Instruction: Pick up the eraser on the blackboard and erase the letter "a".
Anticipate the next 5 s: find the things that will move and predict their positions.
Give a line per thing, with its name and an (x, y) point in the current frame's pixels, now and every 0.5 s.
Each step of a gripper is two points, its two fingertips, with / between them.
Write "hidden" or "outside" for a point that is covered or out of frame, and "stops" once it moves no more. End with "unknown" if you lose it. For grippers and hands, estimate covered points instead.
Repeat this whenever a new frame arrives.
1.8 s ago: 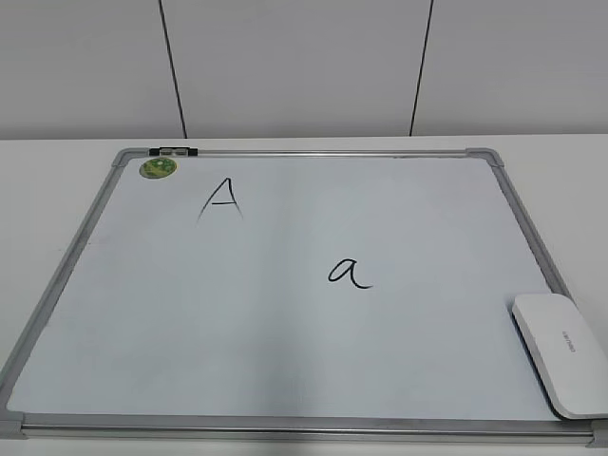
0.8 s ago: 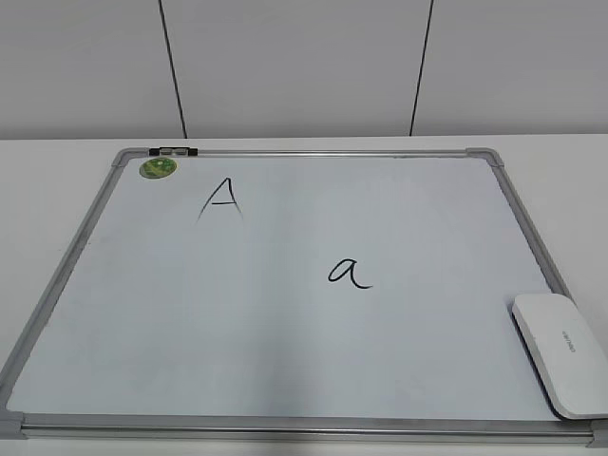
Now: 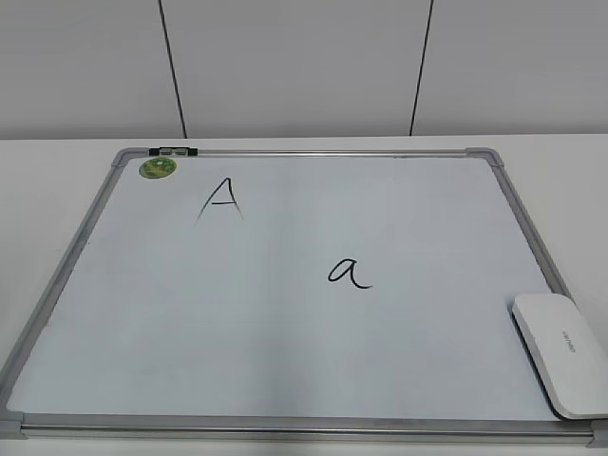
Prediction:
robot's left gripper: outside outside outside/(30, 155) (22, 189)/(70, 189) (45, 195)/(90, 194) (67, 203)/(107, 201) (87, 232)/(114, 231) (90, 231)/(111, 227) (96, 233)/(111, 230) (98, 239)/(113, 236) (102, 240)/(107, 239)

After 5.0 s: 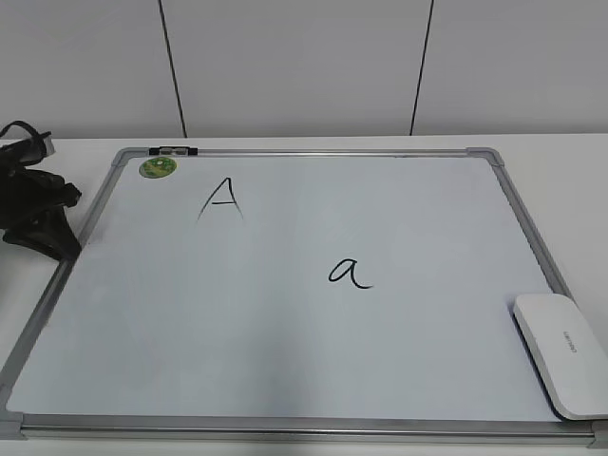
white board eraser: (563, 355) (564, 355) (565, 355) (565, 355) (565, 355) (565, 355) (565, 355) (565, 355) (565, 353) (563, 320) (560, 288)
robot's right gripper: outside outside outside outside (599, 293)/outside (563, 321)/outside (544, 345)/(606, 342) (533, 358)/(594, 355) (536, 361)/(589, 359) (537, 361)/(589, 359) (547, 316)/(601, 314)

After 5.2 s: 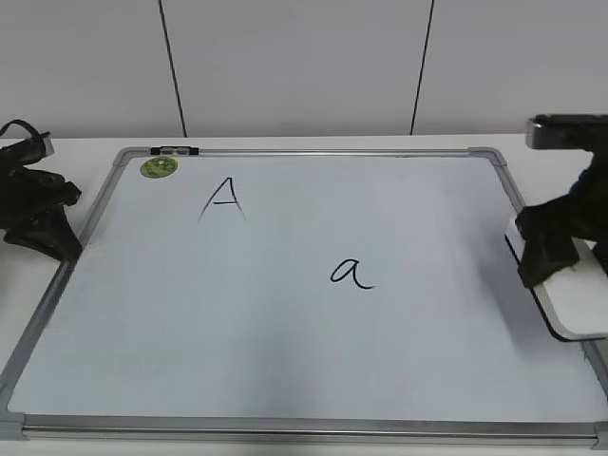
white board eraser: (560, 277) (462, 256) (417, 259) (388, 272) (340, 285) (353, 277) (391, 254) (443, 204) (494, 154) (560, 225) (545, 247)
robot's right gripper: (531, 282)/(584, 278) (418, 233)/(462, 222) (385, 265)/(422, 252) (372, 274)/(408, 260) (309, 296)/(343, 273) (326, 284)/(361, 265) (364, 257)/(399, 240) (399, 229)/(436, 214) (458, 151)/(506, 140) (536, 224)/(586, 222) (518, 248)/(565, 247)

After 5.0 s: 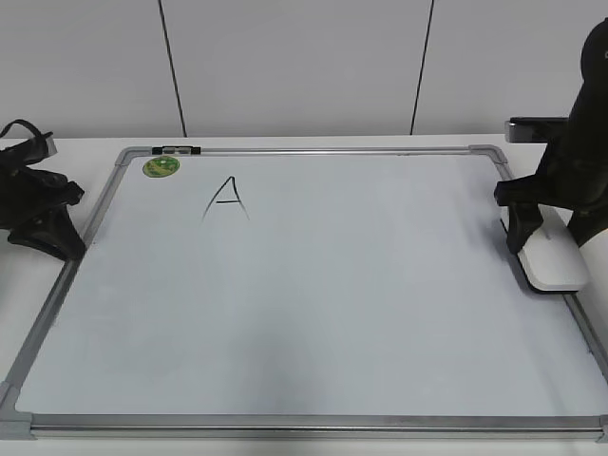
white board eraser: (545, 247) (529, 242) (523, 240) stops
robot's left gripper: (105, 241)/(109, 240) (105, 241)/(109, 240) (104, 241)/(109, 240) (89, 224)/(118, 218) (34, 97)/(71, 92) outside outside outside outside outside outside
robot's right gripper: (518, 248)/(565, 247) (498, 242)/(542, 241) (496, 217)/(544, 216) (506, 143)/(557, 142) (564, 37)/outside outside outside stops

